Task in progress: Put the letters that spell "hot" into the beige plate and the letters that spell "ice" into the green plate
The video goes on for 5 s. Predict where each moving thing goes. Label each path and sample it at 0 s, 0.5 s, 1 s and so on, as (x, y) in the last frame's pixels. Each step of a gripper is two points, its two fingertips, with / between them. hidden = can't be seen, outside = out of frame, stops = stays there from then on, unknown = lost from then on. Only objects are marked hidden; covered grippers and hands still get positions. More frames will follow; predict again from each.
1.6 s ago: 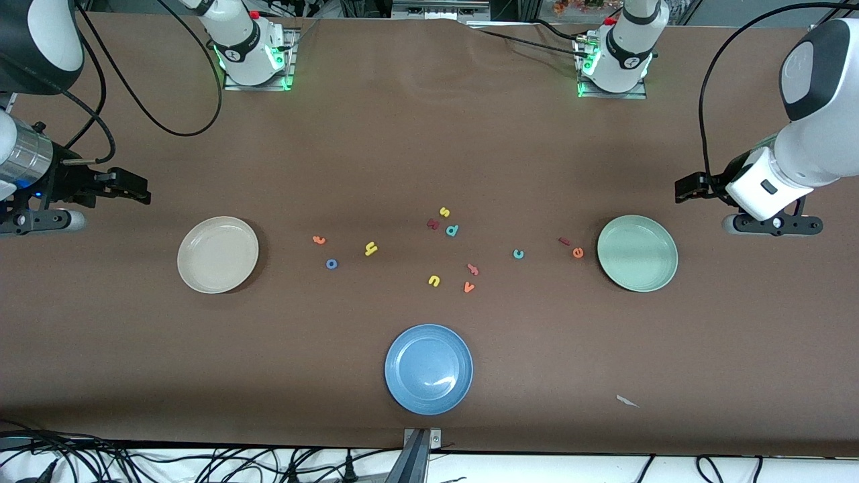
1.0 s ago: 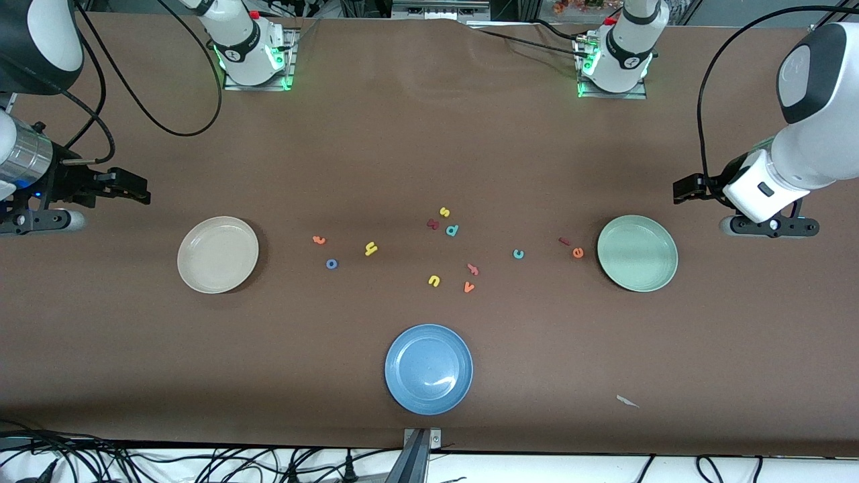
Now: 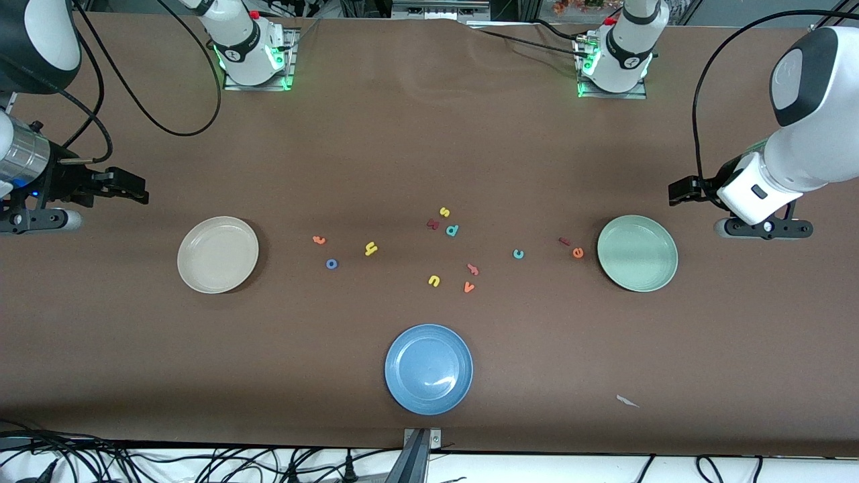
robot's left gripper: (672, 201)/(719, 202) (672, 202)/(719, 203) (672, 202)/(719, 203) (672, 202)/(719, 203) (672, 203)/(719, 204) (672, 203)/(719, 204) (661, 206)/(708, 205) (634, 218)/(678, 209) (584, 243)/(618, 222) (561, 249)/(587, 225) (559, 254)/(580, 230)
robot's right gripper: (95, 202)/(145, 199) (95, 202)/(145, 199) (95, 201)/(145, 198) (97, 198)/(146, 195) (94, 195)/(145, 192) (94, 195)/(145, 192) (97, 195)/(147, 192) (102, 196)/(151, 192) (101, 196)/(150, 192) (123, 203)/(172, 200) (186, 219)/(232, 215)

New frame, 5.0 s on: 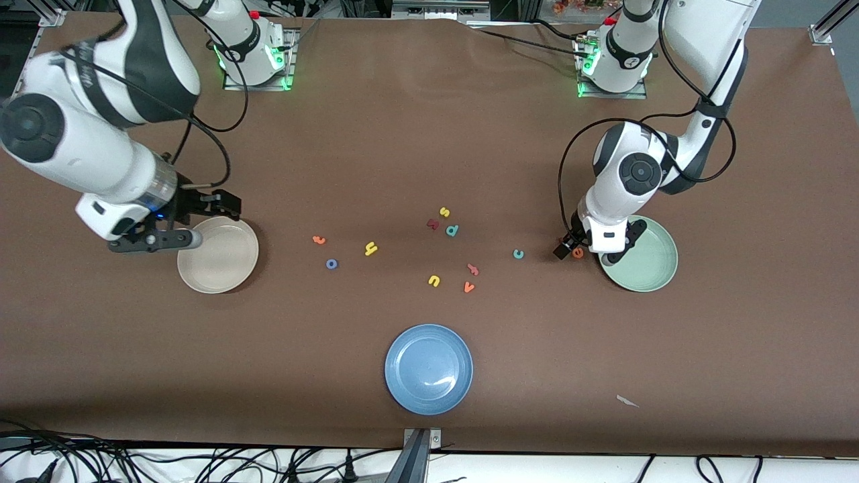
orange letter t: (319, 240) (319, 240) (319, 240) hidden hidden (319, 240) (319, 240) (319, 240) (319, 240) (306, 239) (258, 237)
robot's left gripper: (559, 253)/(579, 230) (554, 250)/(571, 231) (550, 248)/(564, 232) (554, 248)/(566, 235) (560, 246)/(566, 240) (563, 243)/(566, 241) (583, 237)/(586, 235) (638, 230)/(642, 229) (642, 242)/(648, 241) (629, 248)/(659, 243) (576, 247)/(609, 233)
robot's right gripper: (189, 220)/(235, 216) (234, 232)/(275, 229) (267, 238)/(305, 235) (288, 242)/(324, 241) (304, 239)/(338, 239) (305, 237)/(339, 237) (308, 238)/(336, 238) (312, 239)/(332, 239) (315, 240)/(327, 240) (310, 240)/(322, 240) (245, 235)/(259, 234)

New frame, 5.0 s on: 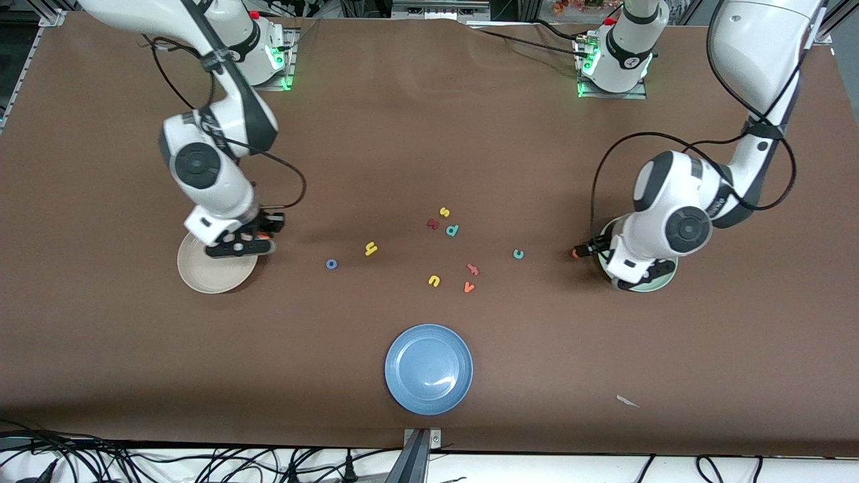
orange letter t: (263, 236) (209, 241) hidden hidden (200, 243) (200, 243) (200, 243) (200, 243) (200, 243) (200, 243) hidden
robot's left gripper: (581, 248)/(614, 234) (550, 245)/(582, 227) (545, 249)/(575, 229) (522, 254)/(548, 232) (510, 263)/(532, 238) (503, 269)/(524, 243) (503, 266)/(522, 243) (505, 265)/(525, 244) (510, 260)/(520, 250) (517, 258)/(524, 251) (566, 247)/(575, 241)
robot's right gripper: (253, 235)/(267, 234) (190, 233)/(206, 231) (186, 237)/(219, 231) (238, 251)/(269, 247) (297, 263)/(327, 262) (310, 264)/(340, 266) (315, 266)/(340, 268) (322, 268)/(334, 269) (309, 272)/(320, 273) (226, 267)/(237, 265) (206, 255)/(227, 251)

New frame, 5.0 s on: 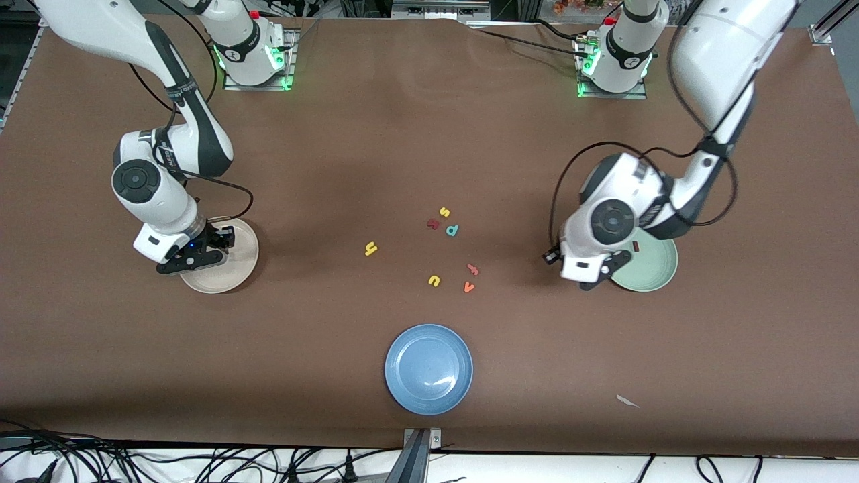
yellow letter h: (370, 248) (370, 248) (370, 248) (370, 248) (370, 248) (370, 248) (370, 248) (367, 249) (362, 251) (357, 252) (310, 244)
robot's left gripper: (559, 249)/(567, 244) (614, 236)/(624, 233) (617, 238)/(636, 234) (578, 249)/(613, 239) (551, 251)/(576, 242) (561, 253)/(585, 245) (563, 255)/(586, 247) (564, 255)/(587, 247) (566, 254)/(584, 248) stops
robot's right gripper: (206, 255)/(225, 251) (212, 253)/(242, 249) (284, 249)/(314, 250) (326, 250)/(354, 256) (345, 245)/(371, 255) (355, 241)/(380, 252) (355, 241)/(379, 252) (359, 244)/(376, 252) (364, 247)/(372, 251) (355, 251)/(364, 254) (281, 250)/(291, 252)

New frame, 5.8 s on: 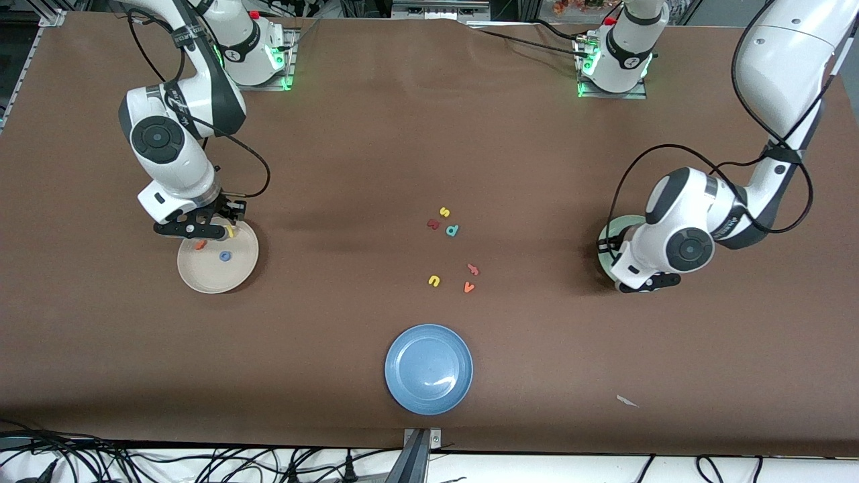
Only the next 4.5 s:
robot's left gripper: (609, 241)/(620, 239) (632, 233)/(643, 232) (646, 230)/(661, 230) (634, 232)/(669, 233) (660, 217)/(704, 218) (693, 219)/(740, 217) (722, 223)/(772, 218) (730, 217)/(781, 211) (715, 215)/(766, 211) (718, 208)/(771, 204)
robot's right gripper: (210, 220)/(232, 222) (199, 218)/(239, 222) (182, 204)/(227, 209) (109, 187)/(158, 188) (94, 188)/(143, 188) (83, 187)/(132, 189) (82, 187)/(132, 188) (88, 188)/(139, 188) (85, 188)/(135, 189) (77, 189)/(129, 189)

